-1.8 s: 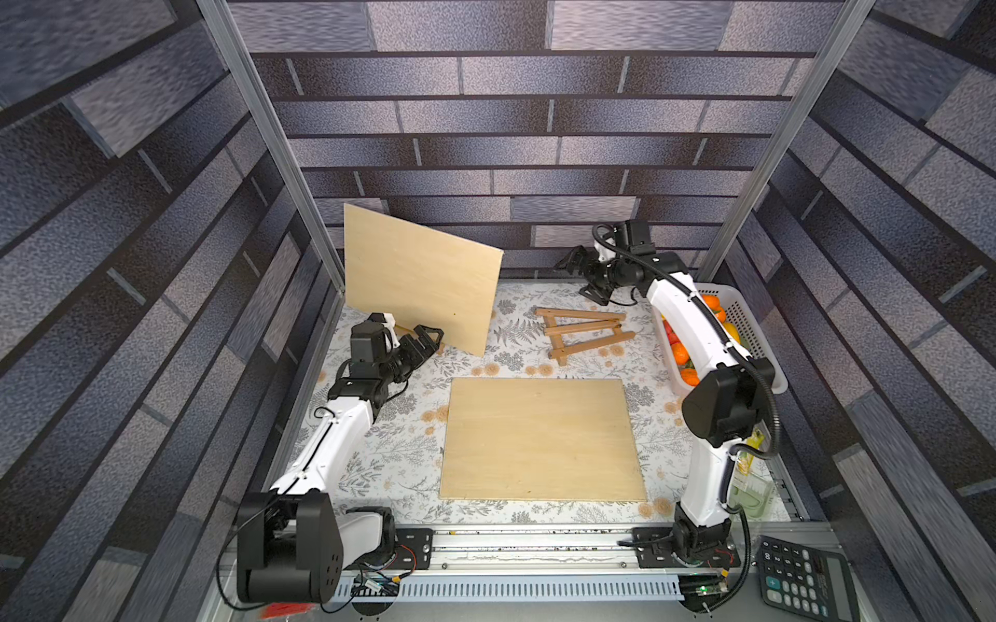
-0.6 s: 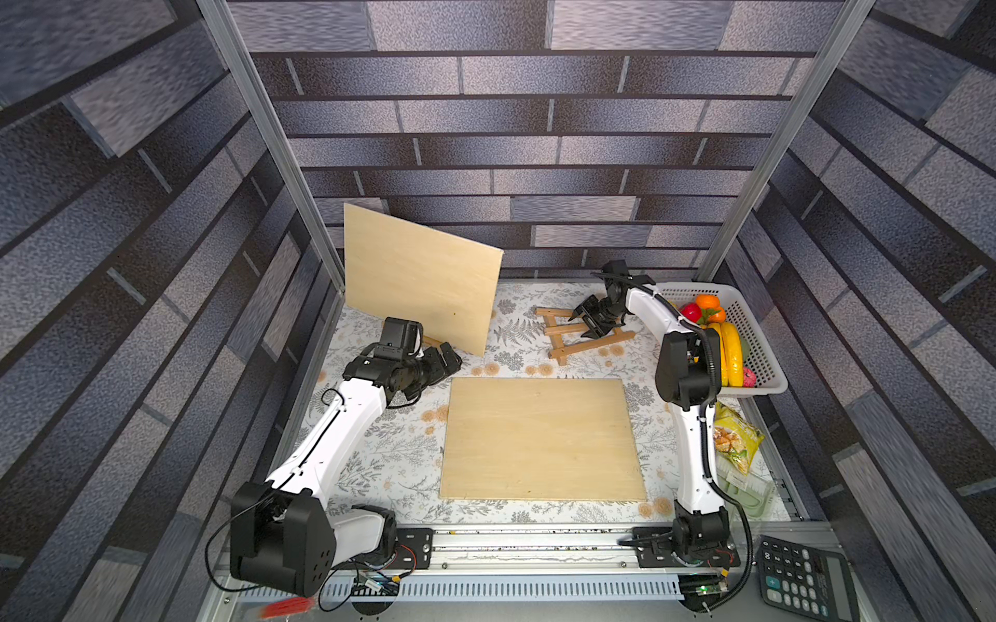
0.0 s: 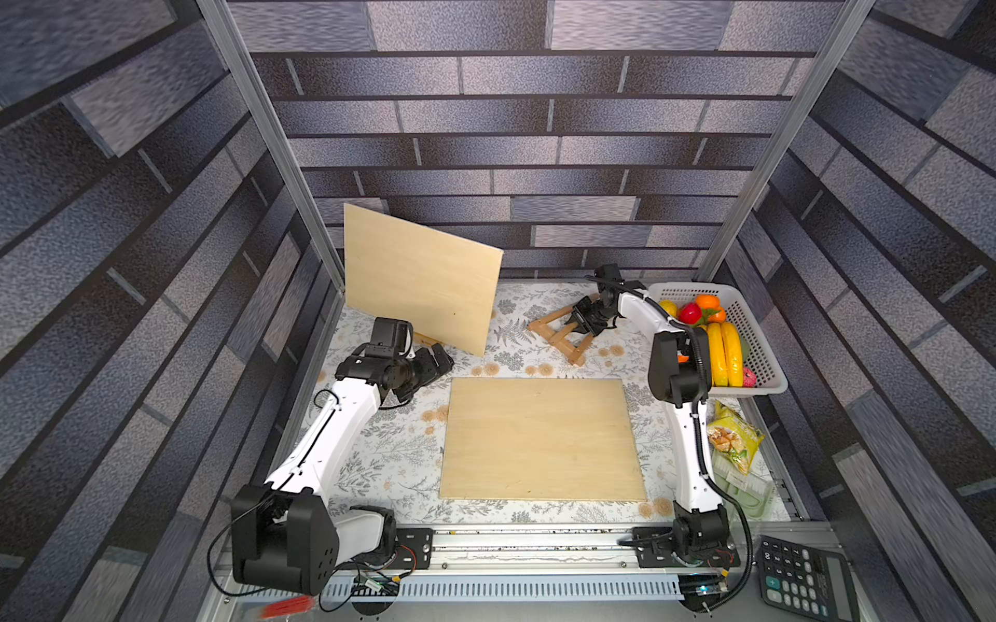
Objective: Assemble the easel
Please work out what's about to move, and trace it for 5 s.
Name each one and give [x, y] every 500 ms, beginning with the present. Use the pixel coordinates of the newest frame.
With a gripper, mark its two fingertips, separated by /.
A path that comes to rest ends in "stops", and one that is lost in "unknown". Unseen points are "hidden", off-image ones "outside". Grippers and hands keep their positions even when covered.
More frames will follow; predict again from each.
small wooden easel: [568, 328] [593, 288] [599, 285] [583, 282] [581, 292] [569, 345] [535, 370] [523, 387] [518, 404] [515, 414] [504, 416]
robot's left gripper: [421, 384]/[452, 363] [432, 370]/[461, 351] [447, 366]/[475, 348] [448, 364]/[477, 346] [457, 340]/[489, 330] [471, 299]/[502, 298] [477, 307]/[503, 308] [450, 356]/[478, 364] [472, 351]/[496, 382] [497, 350]/[512, 385] [480, 361]/[495, 398]
robot's right gripper: [568, 324]/[571, 329] [585, 288]/[590, 293] [594, 298]/[600, 302] [573, 298]/[579, 299] [582, 313]/[588, 312] [586, 374]/[590, 369] [558, 400]/[558, 393] [547, 402]/[544, 394] [543, 422]/[538, 414] [532, 429]/[526, 421] [530, 428]/[523, 420]

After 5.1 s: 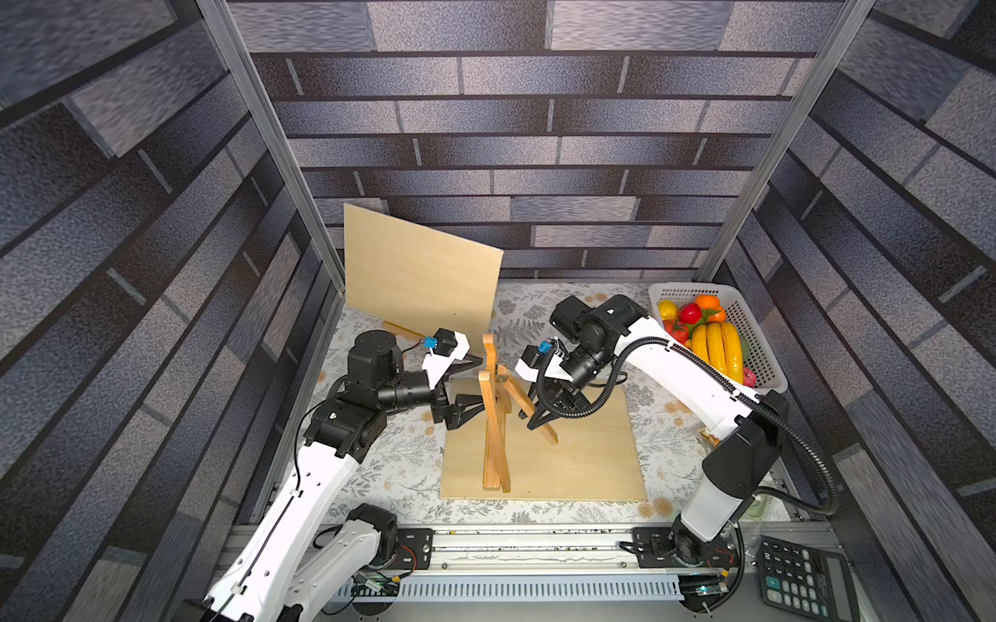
small wooden easel: [501, 417] [495, 421] [494, 420] [496, 414] [454, 405] [407, 408] [388, 371] [393, 375] [392, 394] stops
robot's left gripper: [483, 363]/[497, 400] [496, 360]/[507, 394] [486, 356]/[497, 381] [490, 371]/[492, 377] [434, 381]/[440, 384] [378, 399]/[387, 399] [353, 368]/[362, 367] [368, 375]/[375, 374] [359, 386]/[367, 385] [344, 391]/[387, 390] [325, 397]/[374, 388]
robot's right gripper: [529, 428]/[523, 420] [525, 431]/[518, 424] [520, 431]/[514, 424] [520, 434]/[502, 415] [525, 376]/[542, 351] [483, 361]/[503, 344] [466, 364]/[484, 351] [469, 372]/[485, 355] [469, 372]/[485, 356] [469, 372]/[486, 356] [479, 351]/[504, 337]

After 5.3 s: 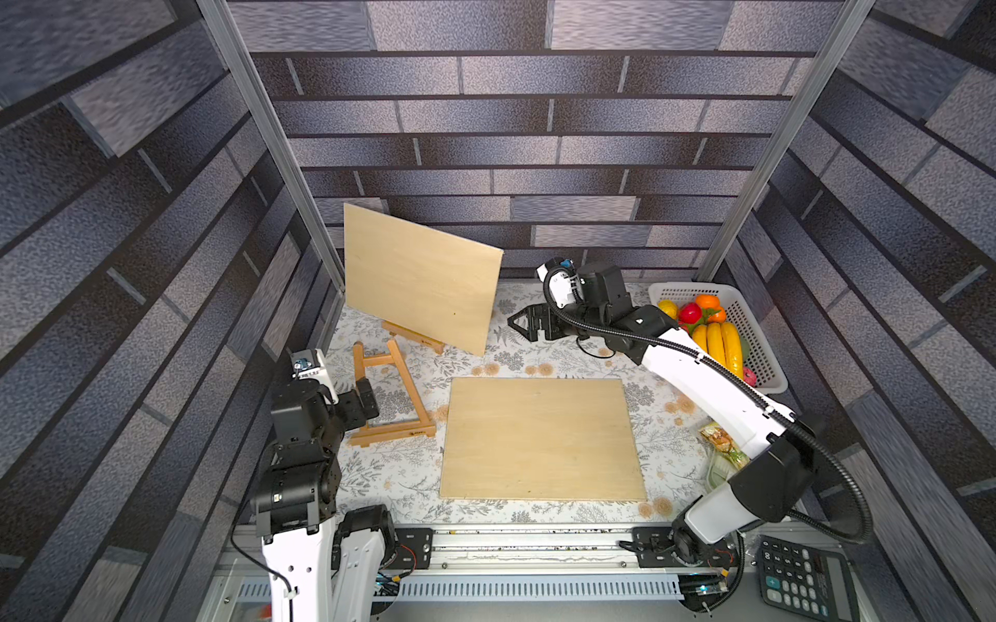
robot's left gripper: [315, 395]/[366, 381] [328, 403]/[374, 384] [340, 396]/[384, 376] [391, 376]/[435, 371] [385, 362]/[429, 355] [450, 372]/[490, 376] [446, 396]/[484, 398] [459, 399]/[496, 402] [452, 385]/[491, 388] [346, 380]/[395, 366] [316, 391]/[369, 372]
robot's right gripper: [507, 323]/[537, 317] [469, 384]/[487, 370] [434, 387]/[449, 369] [486, 326]/[518, 311] [485, 375]/[508, 364] [547, 350]/[576, 355] [566, 366]/[595, 375] [576, 387]/[607, 399] [544, 394]/[567, 399] [440, 386]/[451, 375] [396, 392]/[401, 378]

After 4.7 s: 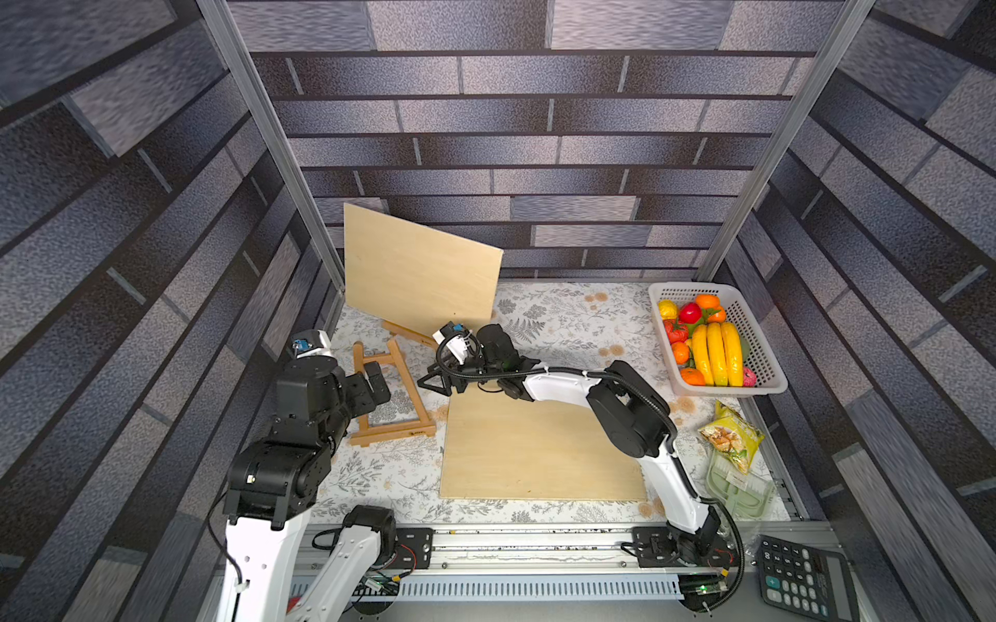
small wooden easel: [388, 397] [386, 400] [391, 407] [486, 374] [553, 319] [563, 293] [557, 300] stops
robot's left gripper: [328, 384]/[380, 367] [317, 394]/[369, 374] [321, 398]/[372, 378] [333, 379]/[378, 358] [346, 372]/[388, 351] [359, 361]/[402, 344] [359, 363]/[403, 347] [359, 364]/[404, 349] [360, 364]/[404, 349] [376, 361]/[418, 348] [382, 360]/[424, 347]
robot's right gripper: [417, 385]/[426, 373] [394, 392]/[397, 383] [400, 390]/[400, 387] [495, 364]/[496, 360] [571, 318]/[573, 317] [588, 267]/[591, 266] [571, 293]/[573, 292] [571, 300]/[578, 297] [587, 295]/[608, 298] [594, 332]/[613, 358] [592, 292]/[596, 325]

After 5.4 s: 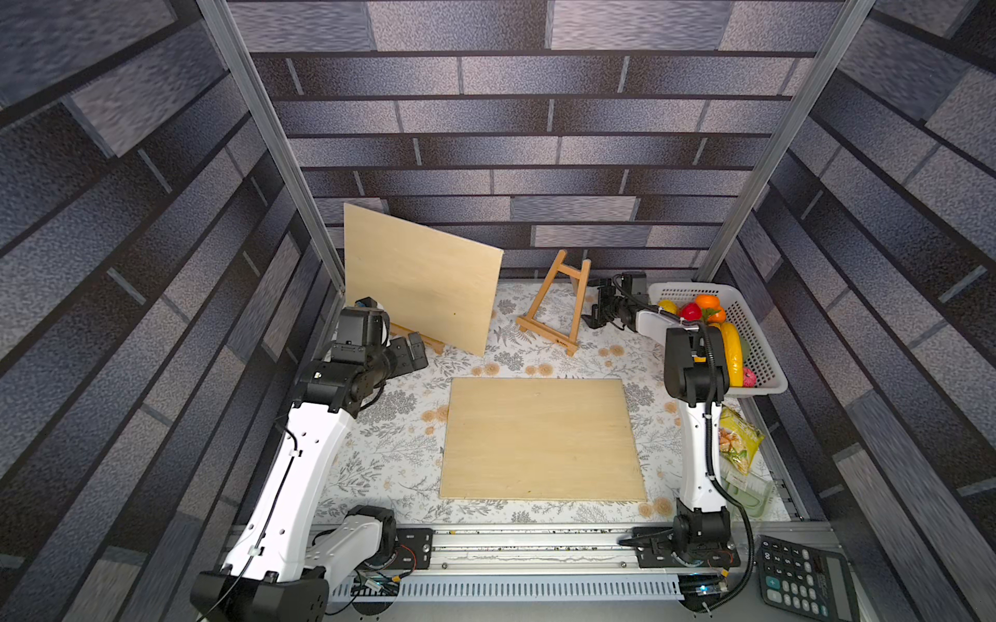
robot's left gripper: [380, 360]/[423, 347] [380, 361]/[423, 349] [392, 359]/[434, 349] [408, 350]/[448, 341] [417, 362]/[454, 349] [422, 397]/[459, 385] [434, 428]/[471, 419] [437, 441]/[474, 434] stops
robot's right gripper: [582, 284]/[580, 314] [579, 267]/[575, 295] [579, 266]/[576, 294] [599, 293]/[601, 324] [605, 317]/[620, 348] [608, 382]/[637, 407] [613, 425]/[649, 444] [603, 435]/[640, 446] [592, 438]/[629, 445] [569, 425]/[602, 434] [598, 433]/[639, 434]

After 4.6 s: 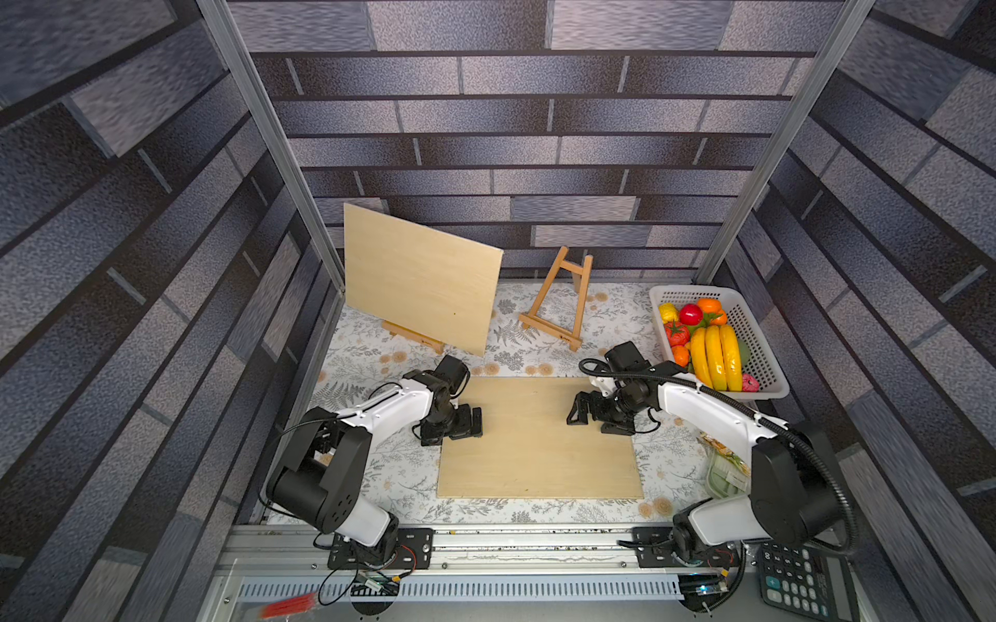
plywood board: [538, 437] [538, 437] [537, 437] [527, 436] [513, 426] [509, 413] [507, 408] [506, 405] [512, 410] [515, 405] [552, 381]
robot's left gripper: [444, 444]/[481, 436] [444, 443]/[480, 433] [444, 443]/[480, 433] [433, 439]/[470, 429] [421, 432]/[455, 419] [418, 416]/[446, 397] [419, 403]/[446, 386] [424, 393]/[453, 381] [430, 388]/[459, 379] [434, 388]/[463, 381] [470, 411]/[493, 402]
robot's right gripper: [569, 423]/[601, 431] [599, 434]/[640, 436] [591, 439]/[629, 444] [584, 432]/[619, 443] [578, 411]/[606, 430] [577, 391]/[597, 414] [577, 381]/[589, 403] [578, 399]/[586, 423] [578, 416]/[586, 439] [580, 414]/[593, 427] [581, 382]/[589, 389]

